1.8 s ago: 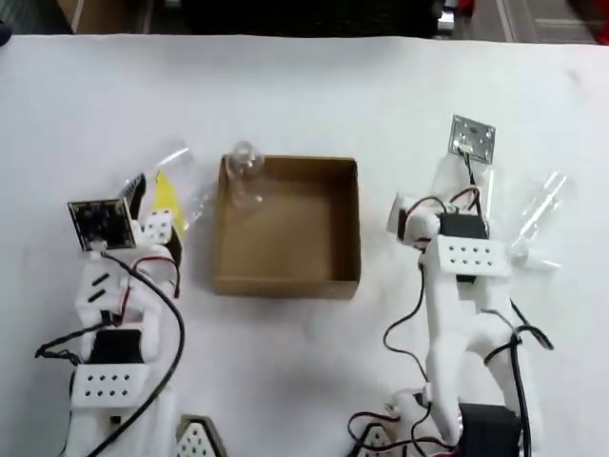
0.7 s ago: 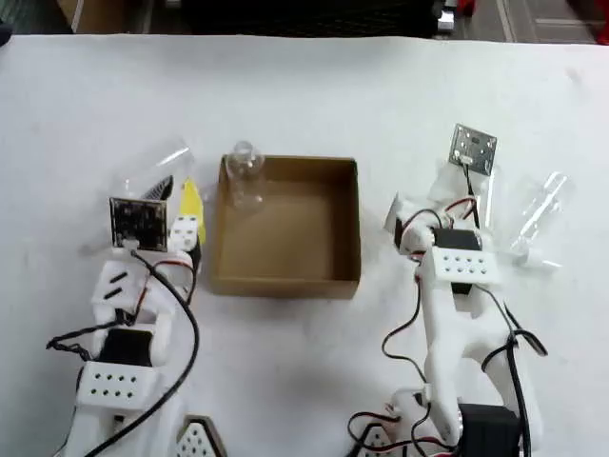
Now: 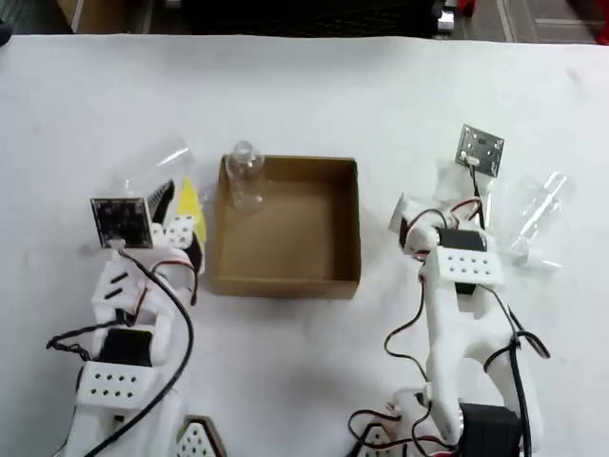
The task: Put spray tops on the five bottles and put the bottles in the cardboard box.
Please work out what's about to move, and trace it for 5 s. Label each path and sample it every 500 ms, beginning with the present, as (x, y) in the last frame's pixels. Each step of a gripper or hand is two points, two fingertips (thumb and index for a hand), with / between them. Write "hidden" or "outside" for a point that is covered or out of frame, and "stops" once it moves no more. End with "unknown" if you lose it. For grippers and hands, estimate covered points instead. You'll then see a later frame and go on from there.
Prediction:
left gripper: (172, 180)/(186, 177) (158, 188)/(174, 185) (157, 188)/(173, 186) (157, 188)/(173, 186) (157, 188)/(173, 186) (157, 188)/(173, 186) (162, 187)/(179, 186) stops
right gripper: (434, 231)/(454, 238) (434, 231)/(454, 238) (442, 227)/(462, 234) (470, 230)/(489, 241) (496, 239)/(515, 251) (537, 242)/(556, 257) (549, 246)/(568, 263) (539, 251)/(557, 269) (537, 252)/(552, 269) (539, 252)/(549, 268) (587, 197)/(600, 210)

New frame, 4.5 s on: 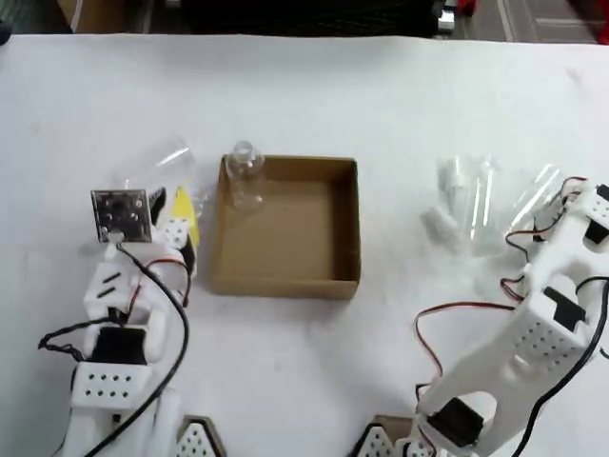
clear plastic bottle: (245, 176) (245, 176) (245, 176) (245, 176) (245, 176) (246, 176) (247, 176) (247, 176) (244, 181) (240, 187) (240, 190)
white spray top: hidden hidden (569, 99) (412, 61) (255, 24) (222, 24) (228, 32) (231, 36) (220, 56) (211, 64) hidden
left gripper: (164, 187)/(180, 186) (164, 187)/(180, 186) (150, 188)/(167, 186) (146, 181)/(162, 180) (142, 175)/(157, 174) stops
right gripper: (539, 252)/(549, 268) (587, 197)/(600, 210) (573, 86)/(592, 95) (405, 48)/(428, 52) (238, 10)/(264, 9) (206, 14)/(230, 6) (215, 27)/(239, 19) (218, 33)/(242, 25) (205, 54)/(229, 46) (198, 63)/(222, 53) (201, 67)/(230, 55)

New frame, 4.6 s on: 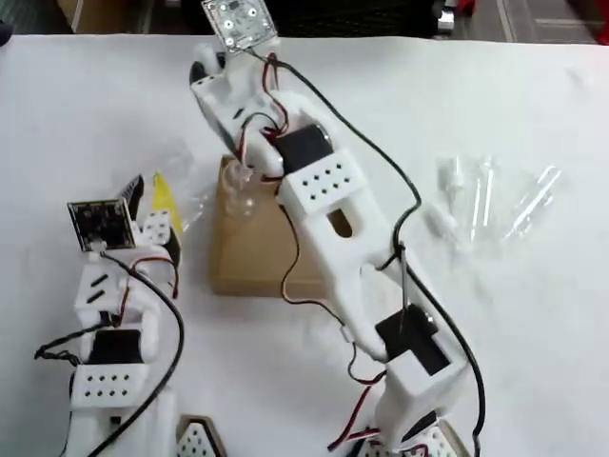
clear plastic bottle: (239, 188) (241, 190) (242, 193) (244, 196) (247, 203) (249, 204) (250, 205) (250, 206) (249, 207) (245, 203) (230, 181)
white spray top: (209, 65) hidden hidden hidden hidden hidden hidden hidden (261, 108) (261, 108) hidden
right gripper: (197, 64)/(221, 54) (202, 68)/(232, 55) (208, 71)/(243, 56) (216, 73)/(256, 55) (237, 65)/(278, 51) (239, 97)/(276, 86) (241, 130)/(274, 120) (242, 148)/(272, 140) (244, 156)/(270, 150) (238, 156)/(258, 151) (213, 120)/(237, 112)

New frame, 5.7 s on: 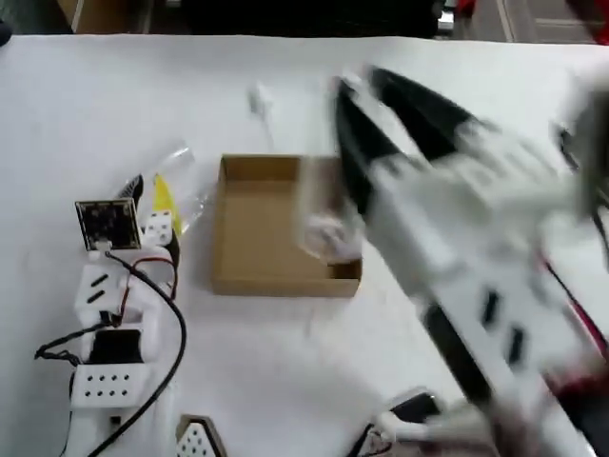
clear plastic bottle: (335, 174) (424, 181) (354, 175) (332, 175) (330, 164) (332, 170) (334, 178) (335, 182) stops
right gripper: (340, 80)/(373, 70) (452, 118)/(480, 121) (352, 125)/(376, 120) (320, 129)/(341, 122) (317, 115)/(338, 109) (320, 123)/(342, 117) (326, 131)/(352, 124) (337, 155)/(355, 150) (342, 191)/(352, 188) (319, 195)/(330, 192) (323, 199)/(333, 195)

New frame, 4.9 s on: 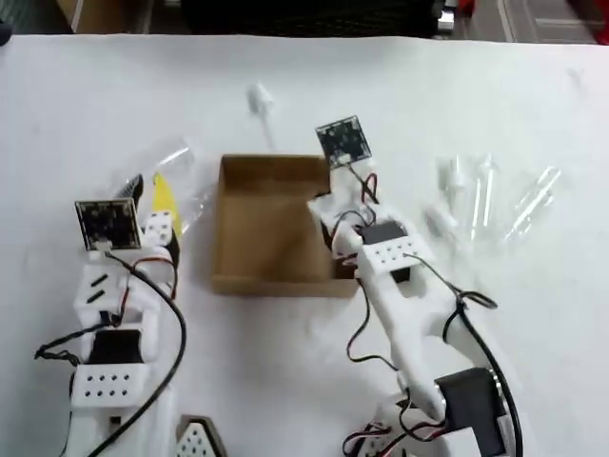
cardboard box: (286, 227) (286, 227) (286, 227) (286, 227) (290, 227) (294, 227) (305, 226) (328, 224) (342, 223) (333, 227) (332, 227)
clear plastic bottle: (335, 185) (335, 185) (335, 185) (335, 185) (337, 184) (339, 183) (348, 182) (372, 182) (389, 185) (384, 190) (384, 190)
left gripper: (141, 174)/(157, 172) (141, 174)/(157, 172) (141, 174)/(157, 172) (141, 174)/(157, 172) (141, 174)/(157, 172) (141, 174)/(157, 172) (141, 174)/(157, 172) (142, 174)/(158, 172) (154, 172)/(173, 171) (181, 163)/(207, 165) (222, 135)/(250, 145)
right gripper: (322, 196)/(332, 192) (326, 208)/(337, 205) (329, 215)/(340, 211) (350, 219)/(361, 215) (356, 219)/(367, 216) (363, 220)/(372, 217) (374, 219)/(384, 217) (398, 218)/(408, 218) (411, 224)/(421, 224) (401, 232)/(412, 232) (401, 233)/(411, 233)

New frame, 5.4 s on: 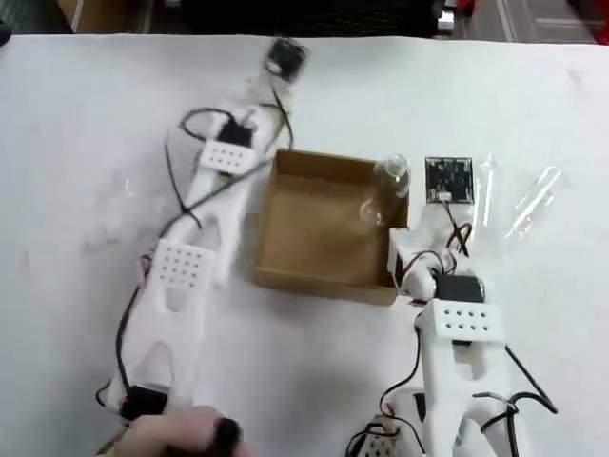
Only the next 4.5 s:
clear plastic bottle: hidden (177, 231) (177, 231) (177, 231) (177, 231) (177, 231) (177, 231) (177, 231) (177, 231) (195, 247)
clear plastic bottle: (152, 171) (152, 171) (148, 173) (131, 179) hidden hidden (131, 179) (131, 179) (131, 178) (144, 205)
left gripper: (255, 112)/(285, 129) (248, 149)/(269, 167) (226, 161)/(246, 180) (166, 149)/(186, 170) (176, 119)/(197, 140) (179, 131)/(198, 150) (177, 140)/(194, 157) (163, 139)/(179, 154) (126, 144)/(139, 156) (108, 191)/(119, 205)
human hand: (224, 455)/(255, 452) (205, 455)/(238, 455) outside outside (47, 455)/(77, 455) (50, 455)/(81, 450) (52, 455)/(84, 455) outside outside outside

